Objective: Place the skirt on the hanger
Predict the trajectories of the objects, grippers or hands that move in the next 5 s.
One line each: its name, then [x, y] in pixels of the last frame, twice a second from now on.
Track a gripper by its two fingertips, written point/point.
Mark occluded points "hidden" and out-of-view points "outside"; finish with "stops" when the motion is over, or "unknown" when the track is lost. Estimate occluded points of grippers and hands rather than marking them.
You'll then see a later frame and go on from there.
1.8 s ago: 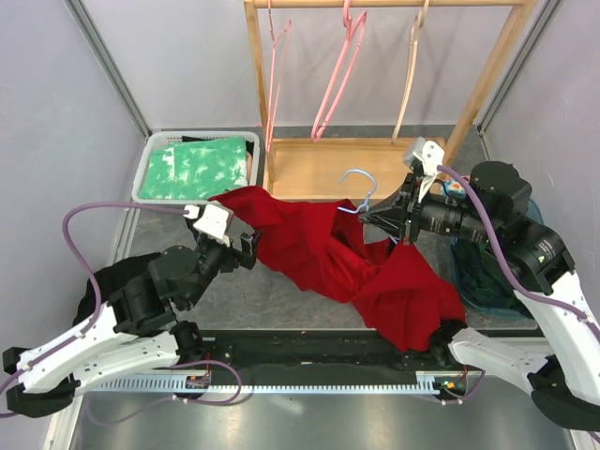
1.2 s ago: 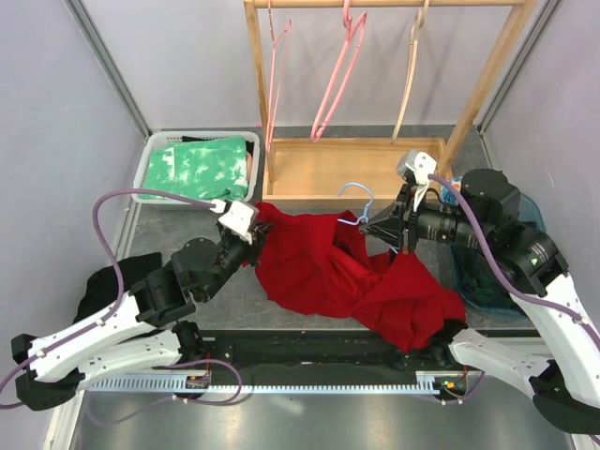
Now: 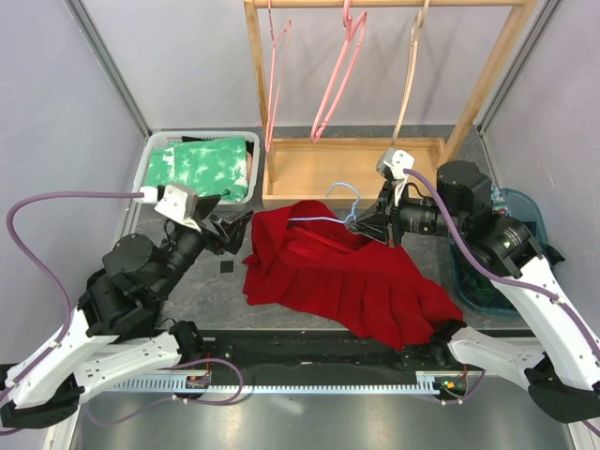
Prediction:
red pleated skirt: [345, 276] [340, 283] [329, 286] [317, 285] [310, 287] [334, 266] [361, 251] [399, 199] [428, 150] [441, 119] [441, 110]
blue wire hanger: [345, 233] [336, 242] [332, 246] [324, 244] [319, 238] [346, 210] [391, 191] [434, 121] [462, 59] [473, 29] [477, 24]
thick pink plastic hanger: [338, 73] [338, 73] [338, 73] [338, 73] [338, 73] [338, 73] [338, 73] [338, 73] [340, 73] [344, 72] [351, 75]
pink wire hanger: [277, 77] [277, 77] [277, 77] [277, 77] [277, 77] [277, 77] [277, 77] [277, 77] [277, 77] [278, 79] [290, 84]
robot's left gripper: [224, 195]/[254, 209] [298, 204]/[314, 237] [325, 249]/[325, 249] [309, 250]/[309, 250] [301, 247]/[301, 247] [282, 192]/[309, 223] [257, 182]/[291, 205] [260, 206]/[292, 223] [259, 211]/[291, 228] stops
robot's right gripper: [350, 225]/[350, 225] [340, 234]/[340, 234] [342, 242]/[342, 242] [343, 264]/[344, 238] [335, 251]/[335, 251] [363, 228]/[363, 228] [403, 219]/[403, 219] [436, 151]/[436, 151] [468, 90]/[468, 90] [468, 65]/[468, 65] [464, 52]/[464, 52]

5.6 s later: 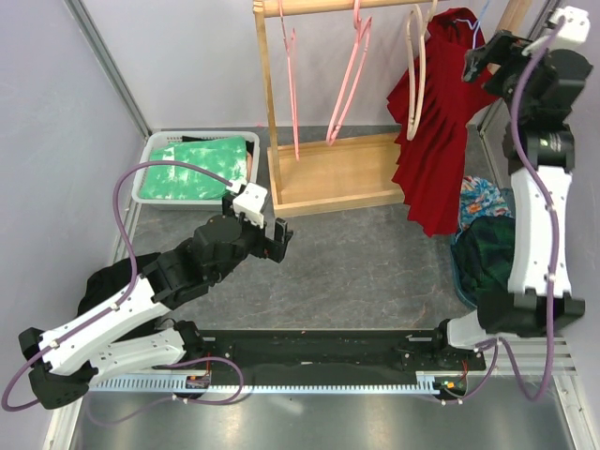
red pleated skirt: [441, 114] [442, 113] [442, 112] [442, 112] [442, 112] [442, 109] [443, 102] [446, 101] [444, 109] stops
green plaid skirt: [502, 262] [502, 262] [502, 262] [502, 262] [500, 258] [486, 251] [436, 260] [358, 277] [313, 279] [317, 283] [317, 283]
robot's left gripper: [259, 215]/[291, 231] [254, 219]/[286, 232] [257, 231]/[288, 245] [261, 233]/[291, 248] [262, 234]/[292, 248] [263, 231]/[293, 244] [260, 229]/[291, 239] [233, 226]/[264, 228] [232, 233]/[263, 234] [237, 241]/[267, 242] [231, 246]/[262, 243]
robot's right gripper: [473, 53]/[510, 62] [473, 174]/[503, 194] [470, 235]/[494, 259] [495, 251]/[514, 278] [494, 250]/[494, 250] [486, 195]/[486, 195] [368, 218]/[368, 218] [303, 171]/[303, 171] [348, 263]/[348, 263] [337, 246]/[356, 238] [279, 259]/[292, 245]

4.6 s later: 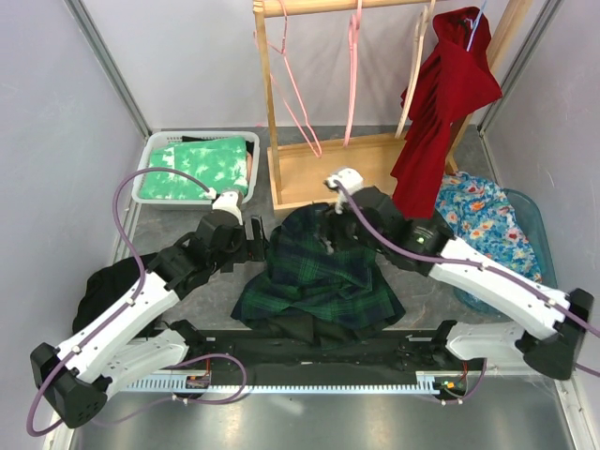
green plaid skirt: [317, 283] [319, 285] [336, 297] [343, 300] [345, 298] [342, 273] [319, 236] [300, 280] stops
robot's left gripper: [236, 243]/[267, 243] [231, 246]/[261, 244] [247, 243]/[276, 242] [282, 245]/[307, 244] [317, 242]/[324, 242] [309, 210]/[309, 210] [257, 180]/[257, 180] [253, 270]/[269, 270] [281, 233]/[300, 237] [297, 244]/[316, 250] [292, 238]/[292, 238]
robot's right gripper: [316, 236]/[335, 225] [286, 259]/[290, 254] [350, 270]/[350, 270] [361, 289]/[361, 289] [369, 291]/[369, 291] [386, 257]/[386, 257] [378, 210]/[378, 210] [363, 291]/[363, 291] [357, 289]/[357, 289] stops

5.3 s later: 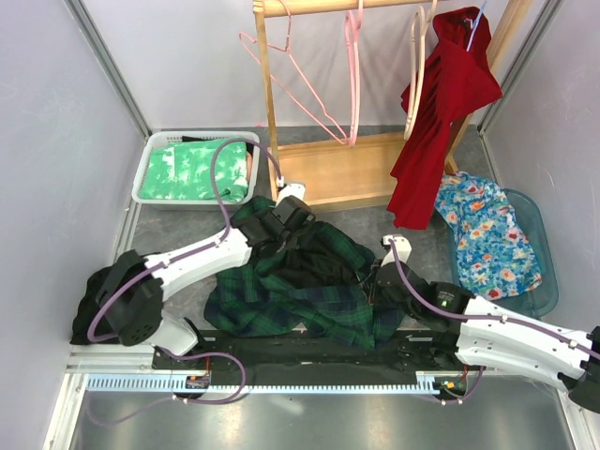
green plaid skirt: [300, 281] [314, 260] [328, 239] [319, 282] stops
thick pink plastic hanger: [353, 73] [356, 73] [358, 72] [361, 71] [362, 70] [362, 70] [358, 70] [355, 69] [358, 66] [373, 82] [384, 149]
pink wire hanger: [294, 82] [291, 83] [288, 84] [291, 84] [283, 84] [282, 84] [281, 84] [282, 84] [285, 82] [292, 79] [284, 84]
robot's left gripper: [288, 235]/[288, 235] [257, 199]/[257, 199] [216, 187]/[216, 187] [245, 253]/[245, 253] [253, 248]/[253, 248] [256, 249]/[256, 249] [259, 248]/[259, 248] [259, 248]/[259, 248] [260, 248]/[260, 248] [261, 245]/[261, 245] [261, 238]/[261, 238]
robot's right gripper: [363, 286]/[363, 286] [385, 224]/[385, 224] [405, 187]/[405, 187] [384, 259]/[384, 259] [359, 205]/[385, 203] [348, 113]/[385, 105] [361, 78]/[389, 72] [356, 70]/[364, 68] [367, 66]/[367, 66] [386, 62]/[386, 62] [401, 159]/[401, 159]

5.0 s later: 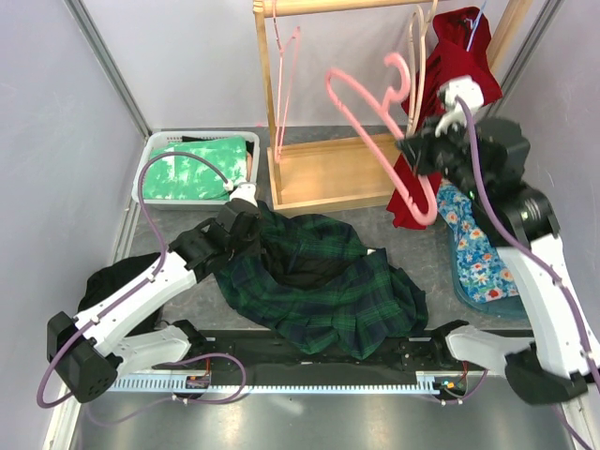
green plaid skirt: [319, 283] [318, 282] [318, 282] [318, 282] [318, 282] [317, 280] [312, 279] [299, 288] [292, 294] [290, 299] [286, 303]
thick pink plastic hanger: [385, 139] [375, 245] [369, 272] [342, 269] [312, 273] [306, 268] [314, 269] [315, 282] [315, 291] [302, 277] [284, 252]
robot's left gripper: [261, 239]/[261, 239] [261, 232]/[261, 232] [261, 231]/[261, 231] [265, 233]/[265, 233] [271, 238]/[271, 238] [279, 245]/[296, 255] [247, 211]/[270, 228] [282, 242]/[286, 274] [292, 271]/[293, 289] [294, 283]/[295, 285] [273, 252]/[274, 254]
robot's right gripper: [401, 140]/[401, 140] [397, 244]/[397, 244] [388, 268]/[388, 268] [363, 260]/[363, 260] [329, 270]/[329, 270] [327, 267]/[327, 267] [336, 270]/[336, 270] [343, 282]/[343, 282] [339, 292]/[339, 292] [340, 286]/[341, 281] [355, 253]/[374, 239]

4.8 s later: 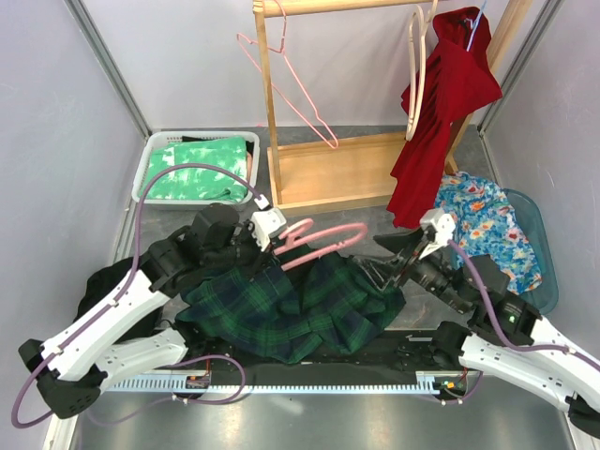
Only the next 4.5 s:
green plaid skirt: [287, 304] [283, 302] [283, 302] [284, 299] [287, 296] [299, 284] [306, 271] [315, 271] [306, 273] [314, 286]
thick pink plastic hanger: [286, 257] [279, 241] [276, 239] [276, 244] [279, 254] [288, 262] [309, 247] [323, 237] [319, 243] [319, 261]
robot's left gripper: [277, 258]/[278, 260] [268, 247]/[269, 248] [267, 247]/[269, 248] [264, 245]/[266, 246] [270, 262]/[271, 264] [277, 272]/[278, 274] [294, 255]/[296, 256] [312, 243]/[313, 244] [299, 241]/[300, 243] [302, 268]/[303, 270]
robot's right gripper: [353, 256]/[370, 238] [322, 271]/[347, 262] [290, 257]/[315, 253] [339, 267]/[339, 267] [358, 252]/[358, 252] [389, 228]/[389, 228] [376, 223]/[376, 223] [358, 238]/[358, 238] [357, 256]/[368, 247] [331, 257]/[336, 233]

